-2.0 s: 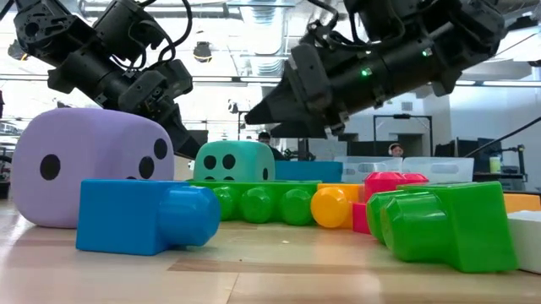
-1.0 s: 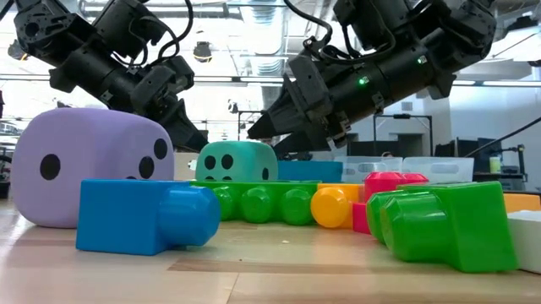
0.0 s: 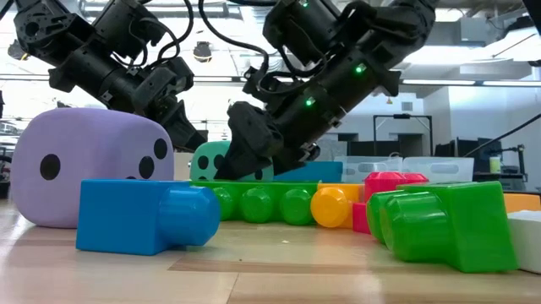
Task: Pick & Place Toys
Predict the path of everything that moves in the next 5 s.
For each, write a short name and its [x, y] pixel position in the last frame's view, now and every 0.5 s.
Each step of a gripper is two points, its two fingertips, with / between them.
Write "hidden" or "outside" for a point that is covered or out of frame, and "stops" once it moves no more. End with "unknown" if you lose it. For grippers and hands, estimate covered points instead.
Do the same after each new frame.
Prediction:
teal foam die: [232, 177] [250, 145] [273, 120] [295, 111] [281, 107] [281, 107] [279, 105] [278, 104] [276, 102] [276, 101] [277, 107]
robot's left gripper: [211, 154]/[211, 154] [210, 152]/[210, 152] [200, 78]/[200, 78] [194, 57]/[194, 57] [199, 77]/[199, 77] stops
robot's right gripper: [219, 194]/[252, 190] [232, 176]/[258, 173] [266, 99]/[293, 98] [280, 123]/[306, 121] [265, 110]/[292, 109] [266, 111]/[294, 111] [263, 108]/[292, 108] [263, 107]/[291, 108] [262, 106]/[290, 107] [261, 104]/[290, 106] [258, 106]/[286, 106]

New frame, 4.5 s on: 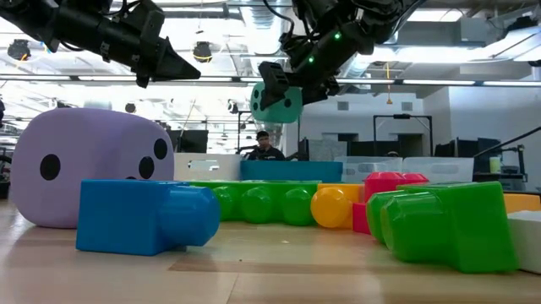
teal foam die: [276, 101] [277, 107] [277, 113] [283, 124] [287, 131] [289, 136] [291, 139] [295, 141] [296, 135] [297, 130] [300, 142]
blue plastic bin: [292, 180] [292, 180] [292, 180] [292, 180] [292, 180] [292, 180] [292, 180] [295, 180] [296, 180] [297, 180] [289, 164]
robot's right gripper: [261, 104]/[290, 106] [258, 106]/[286, 106] [262, 114]/[292, 119] [272, 125]/[301, 124] [270, 129]/[296, 130] [277, 144]/[299, 149] [289, 151]/[312, 152] [291, 149]/[312, 157] [296, 137]/[316, 146] [295, 134]/[312, 147] [299, 166]/[317, 176]

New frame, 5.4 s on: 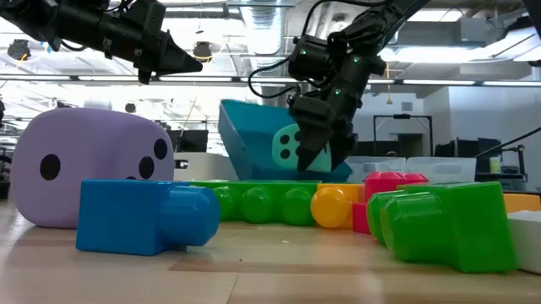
teal foam die: [302, 151] [284, 123] [273, 108] [269, 106] [273, 113] [275, 128] [273, 155] [286, 173] stops
blue plastic bin: [283, 152] [298, 176] stops
robot's left gripper: [202, 68]/[202, 68] [202, 67]/[202, 67] [210, 47]/[210, 47] [241, 78]/[241, 78] [261, 92]/[261, 92] [251, 124]/[251, 124] [250, 126]/[250, 126] [243, 103]/[243, 103] [210, 97]/[210, 97] [210, 105]/[210, 105] [180, 78]/[180, 78]
robot's right gripper: [299, 170]/[317, 179] [272, 130]/[292, 142] [269, 125]/[285, 136] [262, 119]/[279, 132] [257, 117]/[278, 129] [274, 129]/[295, 137] [274, 129]/[295, 137] [277, 131]/[298, 137] [274, 123]/[290, 129] [285, 105]/[287, 118] [243, 52]/[256, 87]

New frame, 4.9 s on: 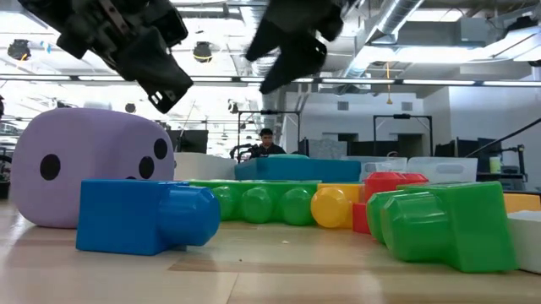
purple foam die: [93, 167] [97, 166] [100, 165] [150, 167] [179, 170] [207, 173] [206, 173] [202, 173] [197, 173] stops
long green block: [249, 203] [251, 203] [252, 203] [282, 203] [289, 203] [296, 203] stops
small orange block: [340, 206] [341, 206] [343, 206] [369, 207] [372, 207] stops
red block: [392, 204] [393, 204] [394, 204] [420, 204] [424, 204] stops
robot's left gripper: [189, 84]/[189, 84] [80, 25]/[80, 25] [100, 113]/[100, 113] [192, 147]/[192, 147] [205, 149]/[205, 149] [207, 144]/[207, 144] [230, 134]/[230, 134] [236, 129]/[236, 129] [224, 124]/[224, 124] [168, 120]/[168, 120] [148, 154]/[148, 154]
robot's right gripper: [248, 57]/[260, 91] [238, 57]/[256, 84] [238, 51]/[256, 81] [234, 35]/[252, 69] [243, 97]/[265, 105] [254, 100]/[270, 117] [259, 112]/[274, 128] [242, 134]/[254, 151] [207, 175]/[225, 176] [208, 178]/[226, 177] [221, 182]/[237, 179]

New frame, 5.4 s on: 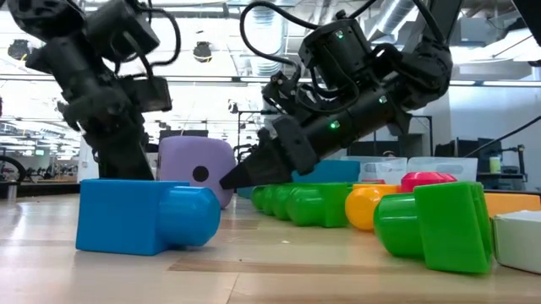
purple foam die: [197, 173] [197, 173] [197, 173] [199, 173] [211, 174] [217, 174] [192, 169] [194, 175] [200, 173] [195, 170] [187, 173]
long green block: [300, 203] [300, 203] [300, 203] [301, 203] [303, 203] [308, 203] [311, 203] [317, 203] stops
red block: [428, 204] [428, 204] [428, 204] [428, 204] [428, 204] [428, 204] [428, 204] [430, 204] [439, 204] stops
robot's left gripper: [154, 189]/[154, 189] [195, 172]/[195, 172] [138, 204]/[138, 204] [153, 191]/[153, 191] [174, 182]/[174, 182] [179, 180]/[179, 180] stops
robot's right gripper: [222, 184]/[236, 181] [218, 177]/[232, 177] [222, 186]/[236, 184] [222, 185]/[236, 184] [222, 185]/[236, 184] [223, 184]/[241, 178] [218, 182]/[231, 177] [221, 192]/[238, 184] [234, 208]/[251, 194] [219, 185]/[240, 181] [203, 165]/[222, 171]

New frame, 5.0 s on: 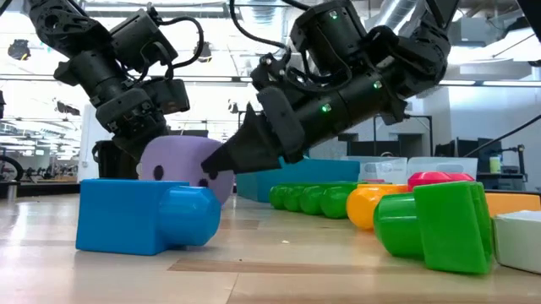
purple foam die: [187, 173] [184, 173] [186, 173] [191, 174] [194, 174] [201, 174] [209, 173] [212, 173] [217, 174] [235, 146] [281, 137]
long green block: [319, 200] [319, 200] [319, 200] [330, 199] [334, 198] stops
robot's left gripper: [178, 182]/[178, 182] [178, 182]/[178, 182] [177, 183]/[177, 183] [174, 185]/[174, 185] [173, 186]/[173, 186] [180, 181]/[180, 181] [180, 180]/[180, 180] [182, 177]/[182, 177] [183, 178]/[183, 178] [191, 148]/[191, 148] [191, 109]/[191, 109]
robot's right gripper: [203, 165]/[222, 171] [197, 155]/[223, 169] [215, 182]/[244, 185] [237, 205]/[265, 200] [235, 172]/[259, 183] [215, 145]/[240, 163] [213, 143]/[240, 159] [217, 149]/[240, 163] [228, 153]/[240, 158] [244, 111]/[251, 113] [293, 108]/[293, 108]

